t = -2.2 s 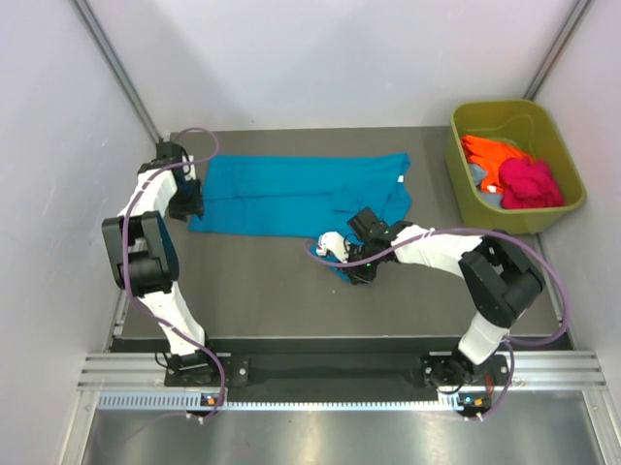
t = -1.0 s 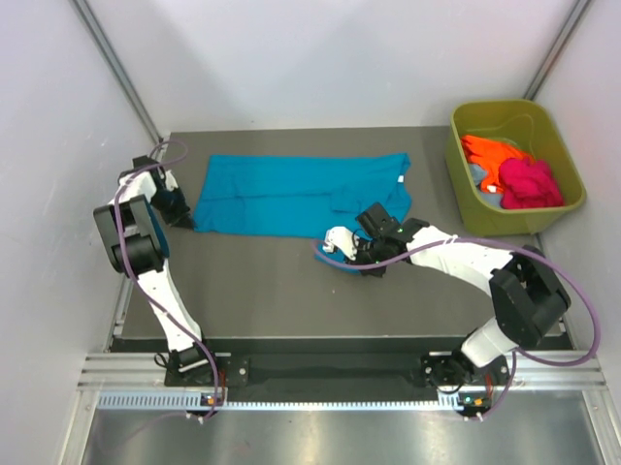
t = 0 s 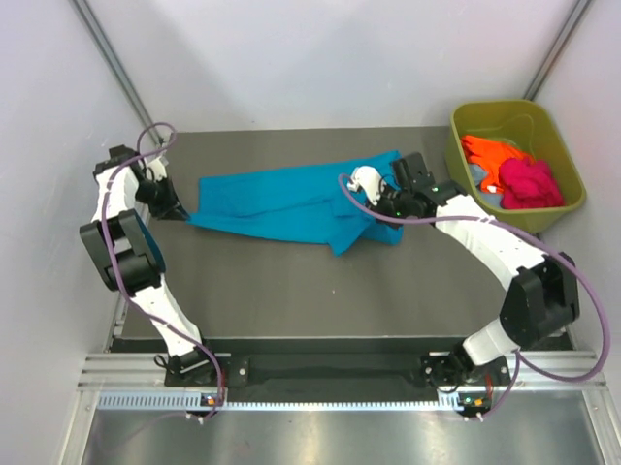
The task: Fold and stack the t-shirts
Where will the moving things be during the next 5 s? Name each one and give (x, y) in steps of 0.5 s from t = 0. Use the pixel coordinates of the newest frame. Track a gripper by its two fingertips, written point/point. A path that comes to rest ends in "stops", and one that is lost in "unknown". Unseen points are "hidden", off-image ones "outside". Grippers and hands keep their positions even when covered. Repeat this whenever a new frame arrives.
teal t-shirt: (309, 202) (310, 196) (311, 191) (312, 188) (312, 182) (308, 187) (308, 187) (309, 187) (311, 187) (314, 192) (313, 194)
robot's left gripper: (190, 218)/(190, 218) (202, 198)/(202, 198) (205, 179)/(205, 179) (205, 178)/(205, 178) (198, 181)/(198, 181) (182, 182)/(202, 179) (189, 205)/(209, 201) (196, 215)/(213, 211) (208, 213)/(208, 213) (209, 217)/(209, 217) (194, 221)/(212, 218)
robot's right gripper: (379, 219)/(379, 219) (374, 180)/(374, 180) (373, 146)/(373, 146) (376, 147)/(376, 147) (373, 131)/(373, 131) (372, 146)/(384, 136) (366, 163)/(382, 157) (387, 185)/(402, 181) (394, 196)/(394, 196) (407, 192)/(407, 192) (401, 201)/(415, 199)

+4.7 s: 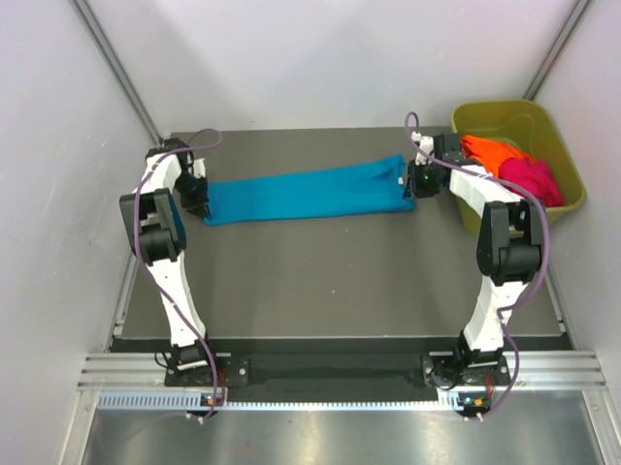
robot's left gripper: (209, 219)/(209, 219) (188, 211)/(206, 209) (236, 202)/(242, 202) (245, 213)/(250, 213) (249, 216)/(254, 216) (249, 217)/(255, 216) (250, 217)/(255, 217) (250, 217)/(255, 218) (249, 217)/(258, 218) (248, 220)/(256, 220) (247, 221)/(255, 222)
robot's right gripper: (405, 197)/(409, 197) (400, 180)/(414, 178) (381, 177)/(390, 177) (376, 166)/(385, 166) (383, 166)/(392, 167) (383, 169)/(391, 170) (384, 167)/(385, 167) (383, 156)/(388, 156) (373, 146)/(384, 146) (334, 159)/(340, 158) (336, 170)/(341, 170)

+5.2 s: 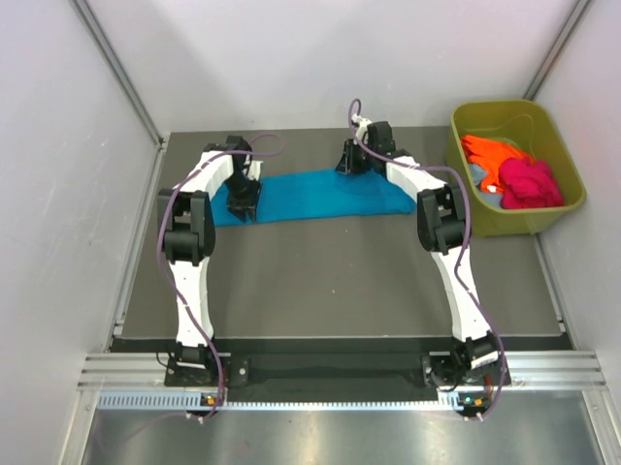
robot's left gripper: (247, 221)/(255, 222) (247, 221)/(255, 222) (246, 221)/(254, 222) (245, 221)/(254, 222) (245, 221)/(254, 222) (246, 221)/(254, 222) (245, 221)/(254, 222) (213, 197)/(229, 197) (198, 207)/(215, 204) (212, 217)/(212, 217) (234, 246)/(234, 246)
robot's right gripper: (336, 170)/(340, 170) (338, 169)/(338, 169) (332, 158)/(332, 158) (332, 165)/(337, 165) (337, 170)/(337, 170) (326, 165)/(326, 165) (320, 164)/(336, 162) (377, 147)/(396, 148) (373, 191)/(390, 194) (367, 190)/(384, 193) (358, 170)/(374, 174)

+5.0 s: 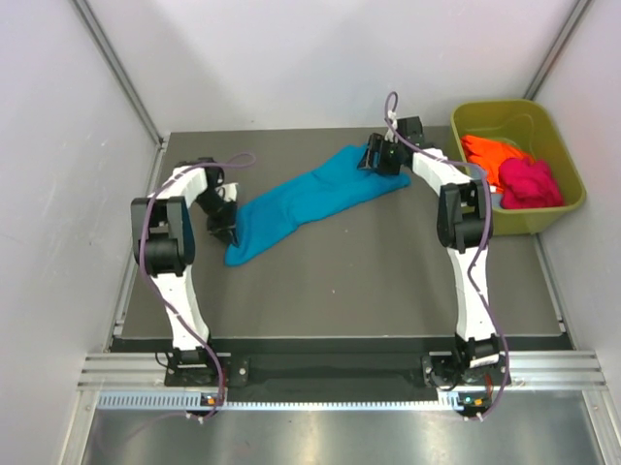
teal t-shirt: (313, 198) (318, 202) (331, 206) (337, 217) (337, 222) (337, 225) (340, 221) stops
robot's left gripper: (236, 247)/(236, 247) (258, 271)/(258, 271) (287, 285)/(287, 285) (310, 301)/(310, 301) (326, 307)/(336, 317) (303, 297)/(314, 308) (291, 263)/(305, 269) (304, 265)/(318, 266) (309, 277)/(322, 275) (308, 283)/(321, 281) (307, 293)/(319, 289)
robot's right gripper: (358, 169)/(374, 173) (347, 156)/(363, 159) (355, 142)/(374, 145) (369, 178)/(386, 187) (363, 191)/(377, 200) (355, 191)/(360, 194) (356, 175)/(363, 178) (373, 188)/(393, 196) (384, 243)/(402, 255) (370, 263)/(385, 274) (355, 305)/(369, 315)

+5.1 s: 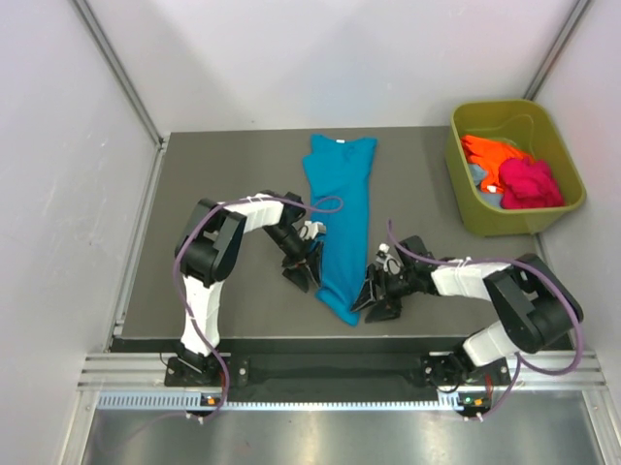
robot's left gripper: (309, 290)/(321, 287) (308, 290)/(320, 287) (306, 297)/(318, 294) (317, 301)/(329, 298) (324, 299)/(333, 297) (322, 300)/(322, 300) (312, 293)/(312, 293) (309, 299)/(314, 299) (303, 300)/(313, 300) (309, 302)/(311, 302) (309, 302)/(309, 302)
robot's right gripper: (351, 310)/(365, 318) (346, 309)/(353, 314) (360, 302)/(360, 302) (365, 302)/(365, 302) (366, 302)/(366, 302) (368, 300)/(368, 300) (367, 294)/(367, 294) (360, 304)/(361, 304) (351, 297)/(359, 301) (355, 305)/(363, 309) (360, 312)/(360, 312)

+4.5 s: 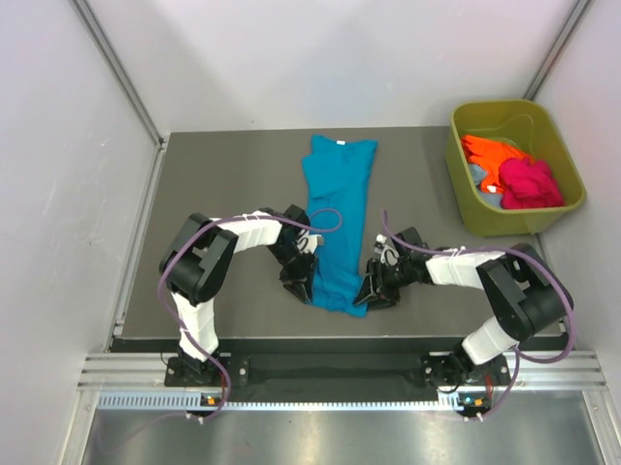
teal t-shirt: (337, 223) (337, 223) (334, 220) (329, 226) (329, 228) (328, 233) stops
robot's left gripper: (308, 302)/(312, 302) (309, 302)/(309, 302) (309, 294)/(309, 294) (303, 305)/(303, 305) (305, 306)/(305, 306) (306, 310)/(306, 310) (304, 310)/(304, 310) (284, 255)/(300, 254) (307, 215)/(318, 213) (303, 209)/(314, 207) (307, 206)/(316, 203)
robot's right gripper: (354, 304)/(363, 308) (360, 313)/(360, 313) (359, 298)/(359, 298) (359, 293)/(359, 293) (357, 299)/(357, 299) (336, 264)/(346, 269) (342, 230)/(352, 235) (358, 208)/(369, 213) (362, 178)/(375, 179) (357, 186)/(366, 186) (356, 171)/(356, 171)

